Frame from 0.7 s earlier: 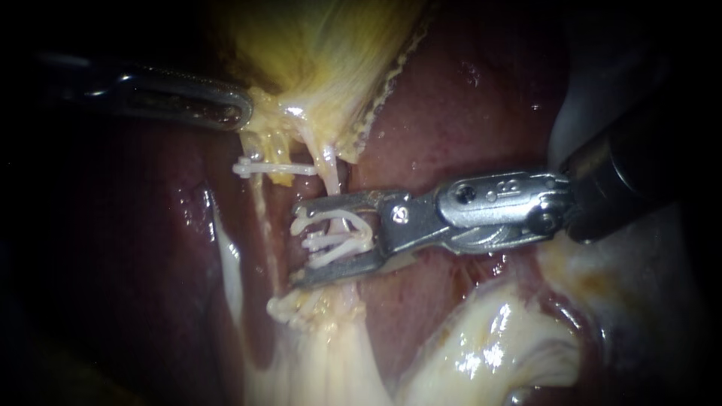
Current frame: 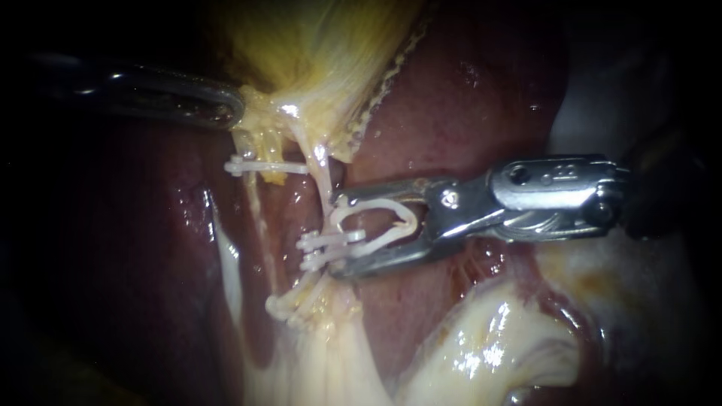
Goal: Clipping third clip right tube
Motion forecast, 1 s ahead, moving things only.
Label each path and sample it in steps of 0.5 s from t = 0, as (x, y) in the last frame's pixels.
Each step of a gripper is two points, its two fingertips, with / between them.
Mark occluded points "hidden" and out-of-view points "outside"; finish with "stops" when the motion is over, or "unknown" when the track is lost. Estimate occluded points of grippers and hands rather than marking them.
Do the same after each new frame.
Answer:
white surgical clip: (375, 229) (366, 210) (341, 200)
right gripper: (336, 197)/(332, 272) (331, 182)/(323, 244) (304, 178)/(302, 230)

